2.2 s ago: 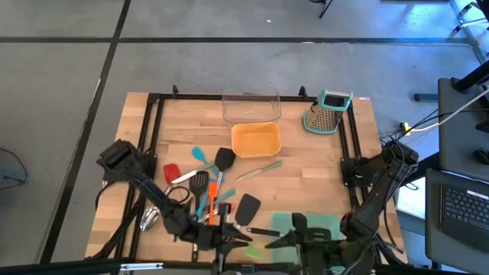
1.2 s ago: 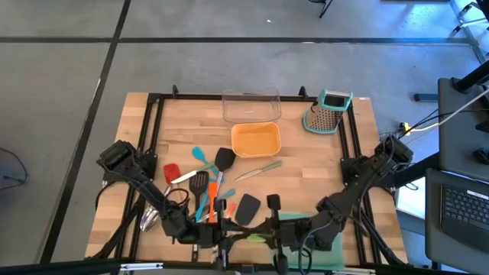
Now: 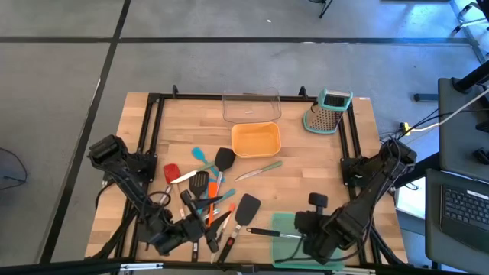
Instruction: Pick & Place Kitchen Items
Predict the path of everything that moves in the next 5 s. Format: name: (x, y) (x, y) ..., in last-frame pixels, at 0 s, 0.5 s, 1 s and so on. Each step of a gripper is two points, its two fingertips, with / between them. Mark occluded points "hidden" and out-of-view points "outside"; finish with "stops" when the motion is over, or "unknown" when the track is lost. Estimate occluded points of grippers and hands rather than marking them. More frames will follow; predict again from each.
robot's left gripper: (223, 197)/(231, 211) (225, 195)/(232, 208) (225, 196)/(233, 209) (226, 195)/(234, 208) (226, 195)/(234, 208) (226, 194)/(233, 206) (222, 189)/(230, 201) (218, 205)/(224, 218) (240, 216)/(242, 229) (244, 202)/(245, 211) (221, 179)/(220, 188)
robot's right gripper: (303, 224)/(303, 223) (306, 232)/(306, 231) (306, 227)/(306, 226) (304, 224)/(304, 224) (304, 226)/(303, 221) (295, 220)/(294, 214) (259, 224)/(259, 216) (255, 217)/(254, 210) (251, 219)/(249, 213) (260, 220)/(258, 214) (271, 208)/(269, 202)

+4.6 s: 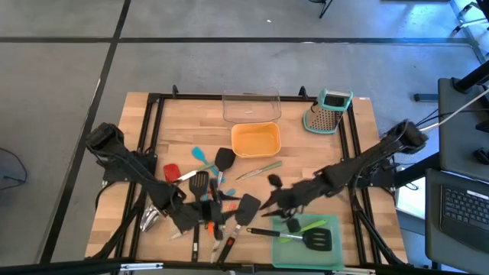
robot's left gripper: (242, 198)/(243, 208) (219, 173)/(218, 182) (211, 149)/(212, 156) (208, 160)/(210, 165) (192, 167)/(195, 172) (197, 160)/(200, 166) (197, 159)/(200, 164) (203, 163)/(205, 169) (201, 164)/(203, 170) (200, 166)/(201, 168) (198, 162)/(199, 164)
robot's right gripper: (263, 217)/(261, 211) (270, 205)/(268, 199) (263, 180)/(261, 175) (267, 170)/(264, 165) (275, 171)/(270, 167) (274, 173)/(270, 169) (275, 175)/(271, 171) stops

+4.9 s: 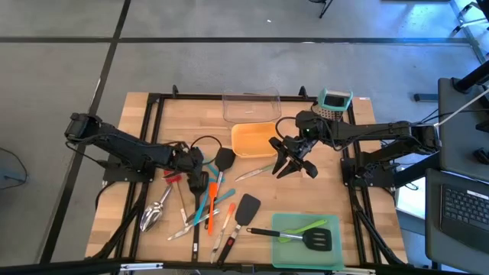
green-handled knife: (187, 170) (194, 155) (209, 128) (223, 114) (238, 107) (242, 105) (242, 106) (241, 113) (237, 129) (234, 145) (232, 152)
robot's left gripper: (197, 163)/(198, 165) (206, 150)/(207, 152) (221, 122)/(221, 124) (234, 110)/(234, 112) (250, 100)/(251, 102) (250, 103)/(250, 105) (250, 103)/(250, 105) (248, 111)/(248, 113) (244, 144)/(243, 146) (243, 152)/(243, 154) (243, 153)/(242, 155)
robot's right gripper: (276, 177)/(272, 174) (275, 174)/(272, 170) (275, 167)/(273, 164) (275, 167)/(273, 163) (274, 167)/(271, 164) (272, 170)/(269, 165) (271, 168)/(268, 163) (270, 167)/(268, 162) (268, 159)/(267, 153) (253, 164)/(252, 151) (245, 160)/(246, 147)

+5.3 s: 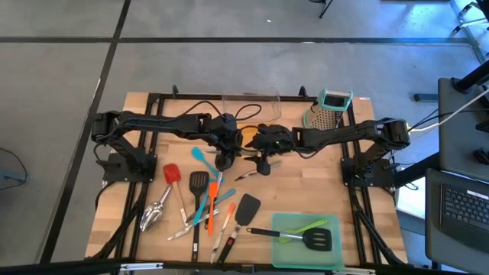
green-handled knife: (231, 152) (230, 151) (229, 149) (237, 140) (249, 120) (255, 111) (256, 110) (256, 110) (256, 112) (257, 118) (257, 118)
robot's left gripper: (241, 153)/(241, 155) (242, 153)/(242, 155) (241, 153)/(241, 155) (240, 140)/(239, 150) (228, 152)/(226, 161) (224, 165)/(221, 173) stops
robot's right gripper: (244, 159)/(245, 147) (244, 158)/(245, 149) (245, 154)/(245, 151) (248, 146)/(249, 143) (256, 122)/(258, 119) (262, 115)/(264, 112) (258, 111)/(259, 109) (261, 115)/(262, 113) (261, 116)/(263, 114) (259, 115)/(264, 109) (249, 116)/(251, 108)

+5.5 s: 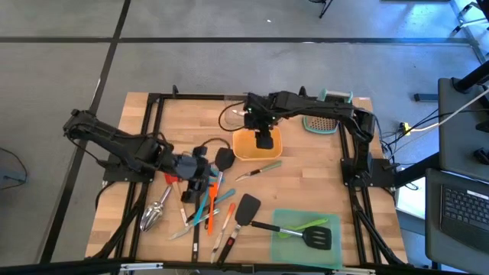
clear plastic container: (254, 109) (254, 109) (259, 109) (266, 109) stops
robot's left gripper: (216, 178)/(214, 186) (218, 183)/(217, 192) (218, 182)/(217, 190) (218, 182)/(217, 190) (218, 180)/(218, 188) (209, 182)/(209, 186) (213, 179)/(214, 182) (217, 186)/(218, 189) (221, 208)/(222, 212) (211, 200)/(210, 204) (202, 180)/(201, 184)
robot's right gripper: (256, 136)/(256, 128) (269, 111)/(273, 105) (275, 113)/(280, 107) (287, 115)/(292, 109) (257, 116)/(259, 108) (257, 137)/(256, 126) (267, 149)/(267, 139) (271, 169)/(268, 159) (280, 188)/(274, 178) stops

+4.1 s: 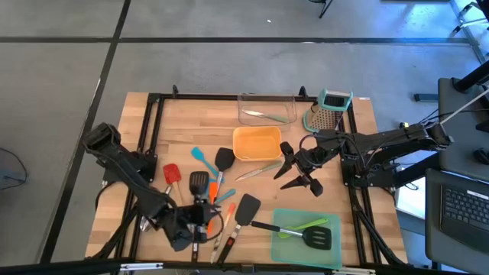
robot's left gripper: (220, 208)/(220, 211) (206, 194)/(205, 197) (205, 182)/(203, 185) (214, 168)/(214, 170) (217, 186)/(216, 189) (209, 220)/(208, 223) (213, 209)/(217, 218) (210, 203)/(215, 211) stops

